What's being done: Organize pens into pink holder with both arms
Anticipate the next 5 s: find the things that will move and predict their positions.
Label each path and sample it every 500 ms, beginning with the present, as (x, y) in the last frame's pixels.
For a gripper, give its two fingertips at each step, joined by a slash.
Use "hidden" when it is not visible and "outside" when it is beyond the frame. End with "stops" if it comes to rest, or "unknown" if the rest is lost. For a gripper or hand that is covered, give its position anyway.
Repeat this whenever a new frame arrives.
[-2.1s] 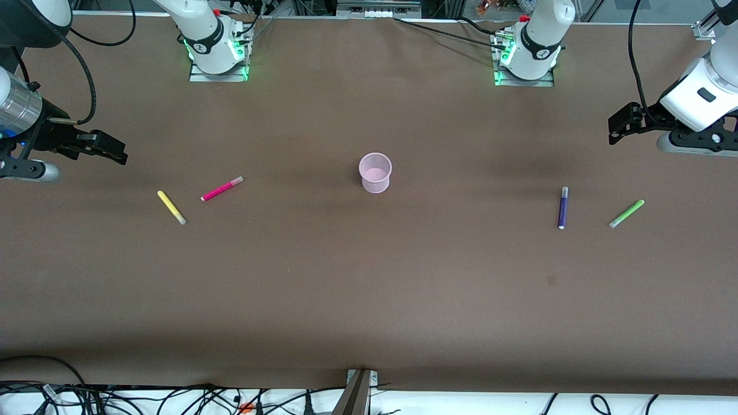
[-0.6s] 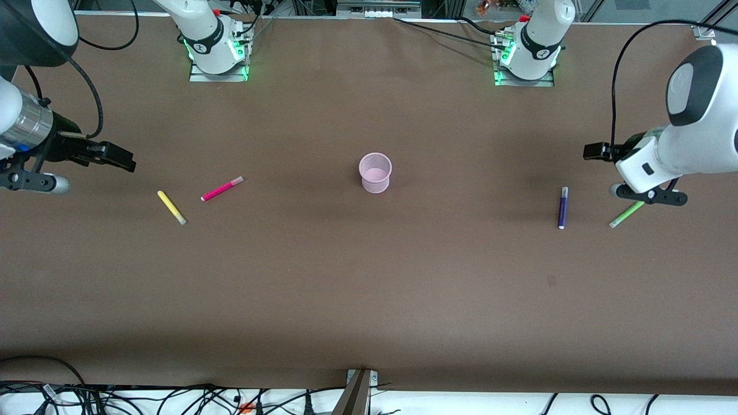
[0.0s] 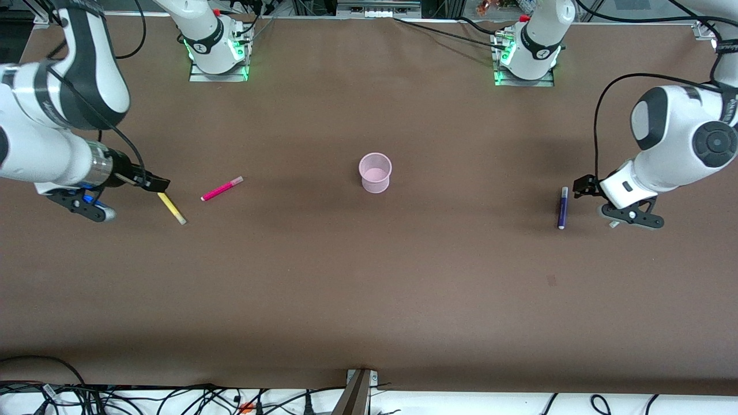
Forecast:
pink pen: (221, 189) (221, 189) (221, 189) (221, 189) (221, 189) (221, 188) (212, 183) (200, 175) stops
purple pen: (563, 207) (563, 207) (563, 207) (563, 207) (562, 206) (548, 191) (486, 184) (404, 181) (354, 172) (352, 166) hidden
robot's left gripper: (577, 195)/(611, 203) (557, 208)/(589, 216) (548, 215)/(572, 221) (555, 218)/(561, 220) (556, 219)/(561, 221) (544, 203)/(550, 206) (478, 183)/(483, 188) (392, 176)/(395, 183) (339, 167)/(341, 173) (347, 165)/(348, 171) (349, 154)/(353, 177)
robot's right gripper: (138, 170)/(166, 184) (164, 179)/(189, 193) (182, 178)/(204, 192) (195, 184)/(215, 199) (200, 183)/(219, 197) (207, 187)/(219, 196) (211, 191)/(215, 194) (196, 182)/(201, 185) (188, 178)/(193, 182) stops

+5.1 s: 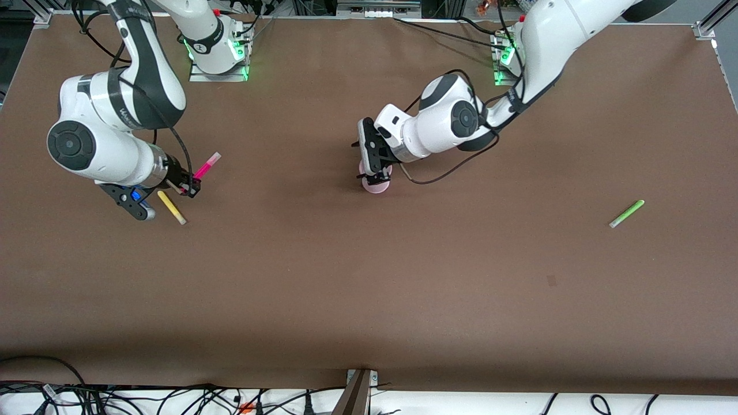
pink pen: (201, 173) (248, 171) (317, 172) (340, 174) (356, 175) (359, 173) (362, 171) (366, 172) stops
robot's left gripper: (353, 148)/(358, 176) (410, 119)/(423, 153) (478, 163)/(511, 179) (522, 191)/(560, 201) (568, 202)/(612, 213) (611, 193)/(659, 198) (619, 196)/(666, 195) (621, 174)/(669, 172) (624, 169)/(671, 167) (621, 165)/(668, 164) (615, 161)/(662, 161)
robot's right gripper: (192, 179)/(196, 183) (237, 174)/(241, 179) (307, 173)/(310, 179) (344, 169)/(348, 174) (347, 174)/(350, 179) (356, 168)/(358, 173) (354, 169)/(357, 173) (354, 166)/(357, 171) (349, 157)/(361, 178) (303, 143)/(326, 173) (195, 145)/(235, 167)

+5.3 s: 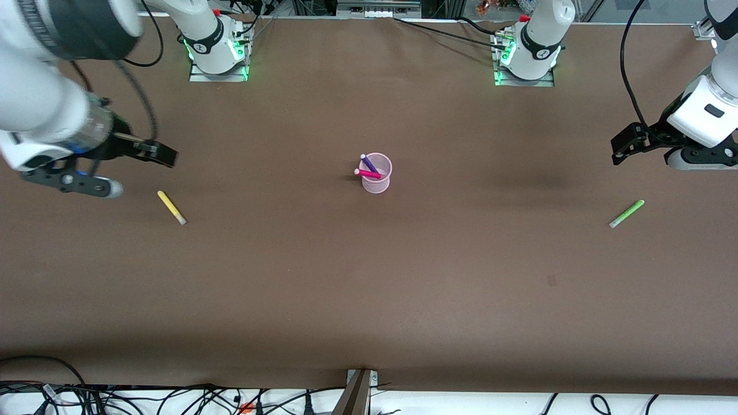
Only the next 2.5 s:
robot's right gripper: (126, 152)/(171, 163) (99, 162)/(144, 164) (97, 176)/(141, 176) (90, 179)/(131, 179) (85, 174)/(127, 176) (84, 171)/(126, 174)

